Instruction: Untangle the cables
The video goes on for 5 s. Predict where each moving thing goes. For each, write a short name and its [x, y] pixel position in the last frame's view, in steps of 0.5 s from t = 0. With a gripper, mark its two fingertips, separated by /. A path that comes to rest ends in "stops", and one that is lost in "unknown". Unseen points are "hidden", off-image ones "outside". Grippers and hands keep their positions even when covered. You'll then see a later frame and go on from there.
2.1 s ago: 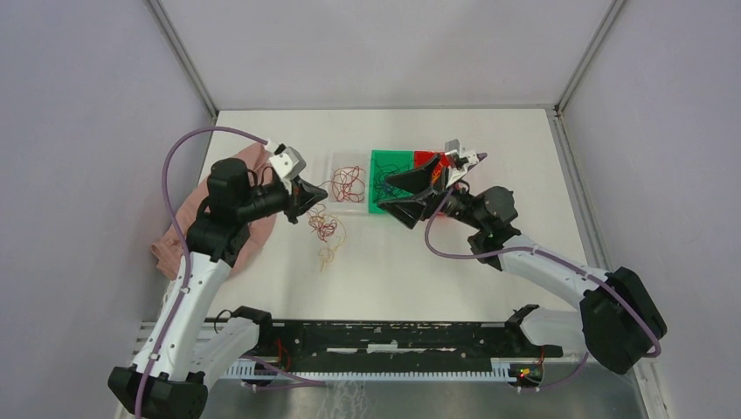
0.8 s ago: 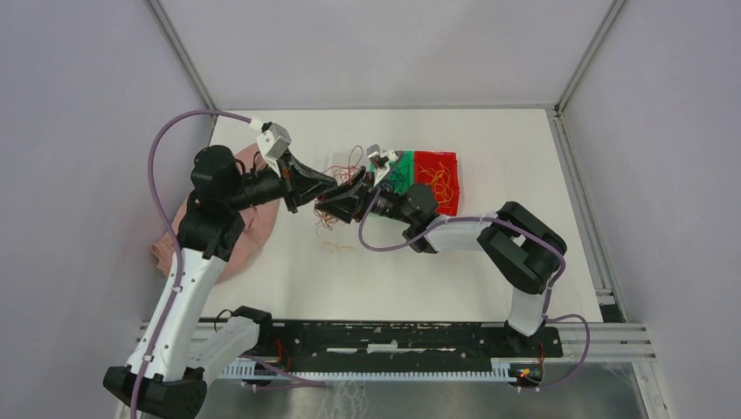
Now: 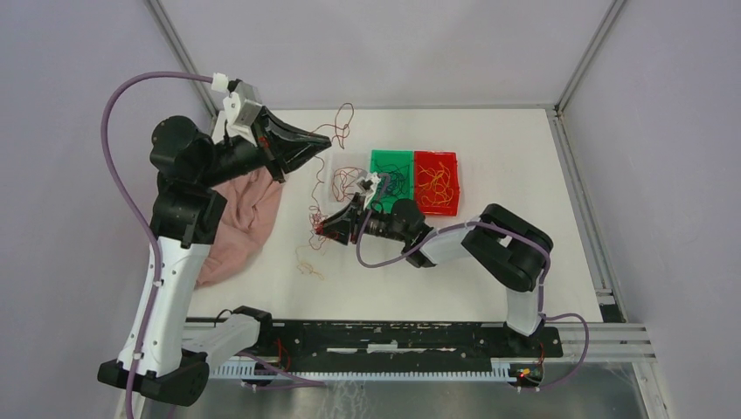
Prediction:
red cable: [326, 166] [315, 148] [278, 123] [257, 109] [276, 83] [297, 96] [331, 116] [349, 129] [351, 150] [348, 177] [347, 184]
yellow cable: [310, 257] [310, 267] [321, 281] [324, 271] [322, 246] stops
red cable: [317, 229] [324, 233] [318, 217] [327, 226] [319, 257] [313, 261] stops
robot's left gripper: [331, 140]/[331, 140] [311, 97]/[311, 97] [243, 12]/[243, 12] outside outside [308, 64]/[308, 64] [334, 83]/[334, 83] [352, 97]/[352, 97] [353, 111]/[353, 111] [341, 158]/[341, 158] [340, 174]/[340, 174]
robot's right gripper: [317, 231]/[319, 226] [331, 244]/[336, 235] [345, 250]/[352, 242] [357, 244]/[366, 238] [362, 239]/[375, 230] [373, 230]/[388, 219] [398, 210]/[414, 203] [407, 201]/[422, 196] [411, 197]/[425, 193] stops

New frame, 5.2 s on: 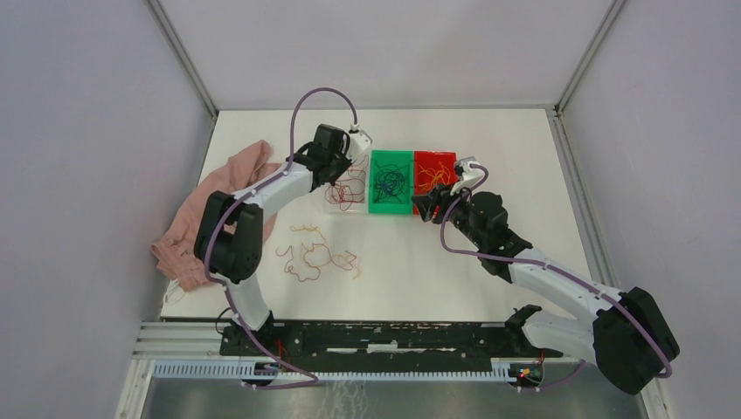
robot's left gripper: [333, 170]/[333, 170] [326, 172]/[326, 172] [335, 165]/[335, 165] [341, 160]/[341, 160] [345, 169]/[345, 169] [346, 172]/[356, 184] [337, 143]/[354, 163] [349, 175]/[357, 193] [352, 171]/[355, 178] [347, 164]/[355, 177] [298, 194]/[306, 214]
robot's right gripper: [412, 196]/[426, 192] [413, 195]/[427, 191] [414, 197]/[427, 193] [414, 197]/[428, 194] [414, 196]/[428, 193] [415, 198]/[428, 195] [414, 200]/[427, 197] [413, 201]/[426, 198] [413, 201]/[426, 198] [403, 207]/[417, 202] [366, 220]/[378, 210]

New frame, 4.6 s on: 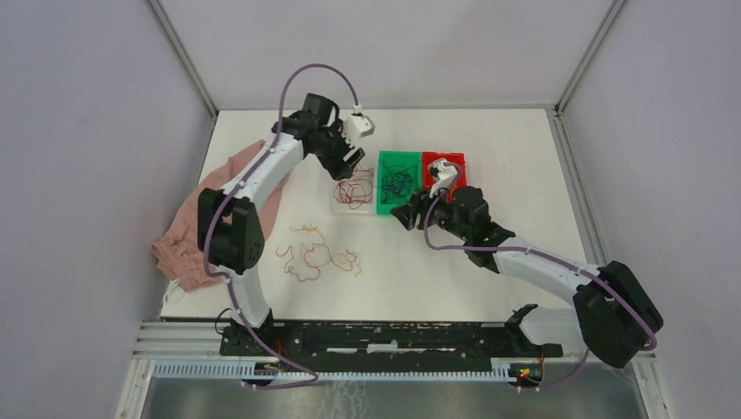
yellow cable: [323, 250] [323, 250] [323, 250] [323, 250] [323, 250] [323, 250] [325, 250] [333, 233] [340, 215] [340, 184] [327, 143]
red cable: [314, 262] [314, 262] [314, 262] [314, 262] [314, 262] [314, 262] [314, 263] [332, 262] [350, 261] [354, 251] [340, 218]
robot's left gripper: [338, 157]/[351, 176] [296, 221]/[301, 239] [298, 228]/[300, 245] [300, 214]/[301, 230] [301, 207]/[297, 234] [303, 215]/[301, 229] [299, 222]/[299, 222] [311, 187]/[311, 187] [322, 184]/[322, 184] [320, 150]/[320, 150] [305, 91]/[305, 91]
robot's right gripper: [390, 210]/[404, 203] [368, 219]/[381, 209] [378, 216]/[391, 207] [384, 216]/[397, 208] [383, 216]/[396, 208] [386, 213]/[399, 206] [387, 211]/[404, 202] [356, 209]/[372, 195] [321, 213]/[331, 198] [314, 220]/[322, 210] [319, 230]/[327, 222]

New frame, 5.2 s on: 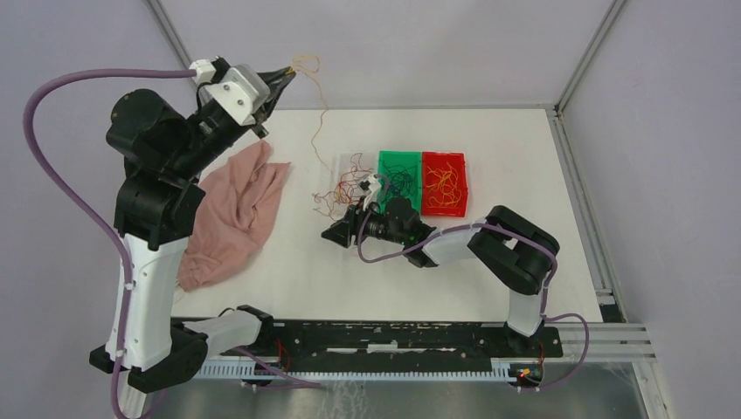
yellow cable: [322, 130] [290, 102] [269, 85] [241, 77] [266, 94] [275, 101] [282, 98] [283, 104] [272, 93] [296, 95] [326, 156]
red cable: [335, 205] [340, 193] [317, 194] [303, 181] [302, 225] [301, 210] [318, 209] [321, 232] [328, 240] [326, 254] [334, 284]
robot's left gripper: [294, 69]/[294, 69] outside outside outside outside outside outside outside outside [263, 39]/[263, 39] [301, 87]/[301, 87]
robot's right gripper: [322, 234]/[330, 227] [334, 240]/[336, 239] [345, 248]/[345, 248] [343, 247]/[352, 243] [316, 233]/[335, 209] [319, 232]/[334, 206] [297, 207]/[307, 191] [317, 216]/[317, 216] [336, 242]/[336, 242] [332, 236]/[351, 215] [367, 217]/[391, 191]

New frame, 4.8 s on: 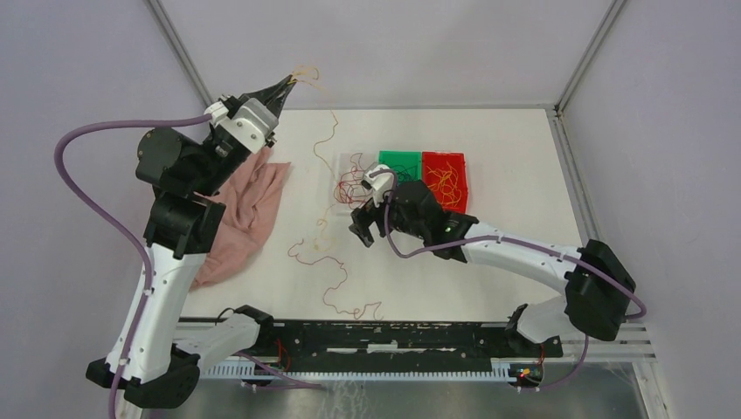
yellow cable: [324, 150] [330, 165] [338, 163] [366, 162] [410, 163] [440, 165] [448, 173] [441, 176] [439, 179] [441, 182] [443, 186]
robot's left gripper: [295, 77]/[295, 77] [313, 103]/[313, 103] [316, 105]/[316, 105] [323, 135]/[323, 135] [371, 184]/[377, 217] [350, 189]/[357, 226] [344, 187]/[353, 224] stops
robot's right gripper: [351, 226]/[373, 202] [373, 193]/[395, 164] [338, 195]/[347, 171] [364, 145]/[364, 145] [417, 138]/[417, 138] [474, 135]/[474, 135] [481, 152]/[481, 152] [459, 143]/[459, 143] [446, 149]/[446, 149] [476, 173]/[476, 173] [458, 173]/[458, 173]

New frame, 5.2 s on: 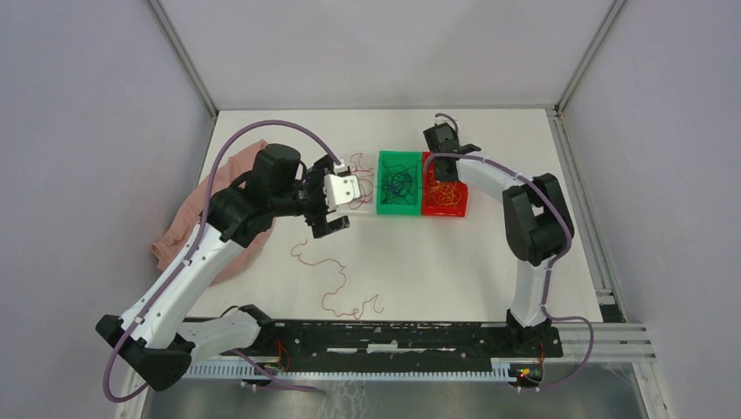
red cable: [336, 284] [336, 284] [336, 284] [336, 284] [336, 284] [339, 287] [352, 245] [356, 208] [360, 178] [352, 177] [352, 177]
robot's left gripper: [341, 183]/[349, 221] [336, 190]/[343, 226] [332, 202]/[336, 237] [324, 236]/[320, 268] [331, 247]/[324, 267] [324, 264]/[324, 265] [340, 181]/[340, 181] [339, 136]/[339, 136] [341, 120]/[341, 120] [325, 122]/[325, 122] [327, 117]/[327, 117]
robot's right gripper: [451, 176]/[451, 176] [434, 167]/[465, 165] [430, 158]/[459, 158] [444, 167]/[444, 167] [434, 159]/[465, 163] [442, 149]/[464, 153] [434, 150]/[453, 152] [430, 151]/[447, 153] [431, 152]/[447, 154] [433, 159]/[449, 161] [433, 159]/[449, 161]

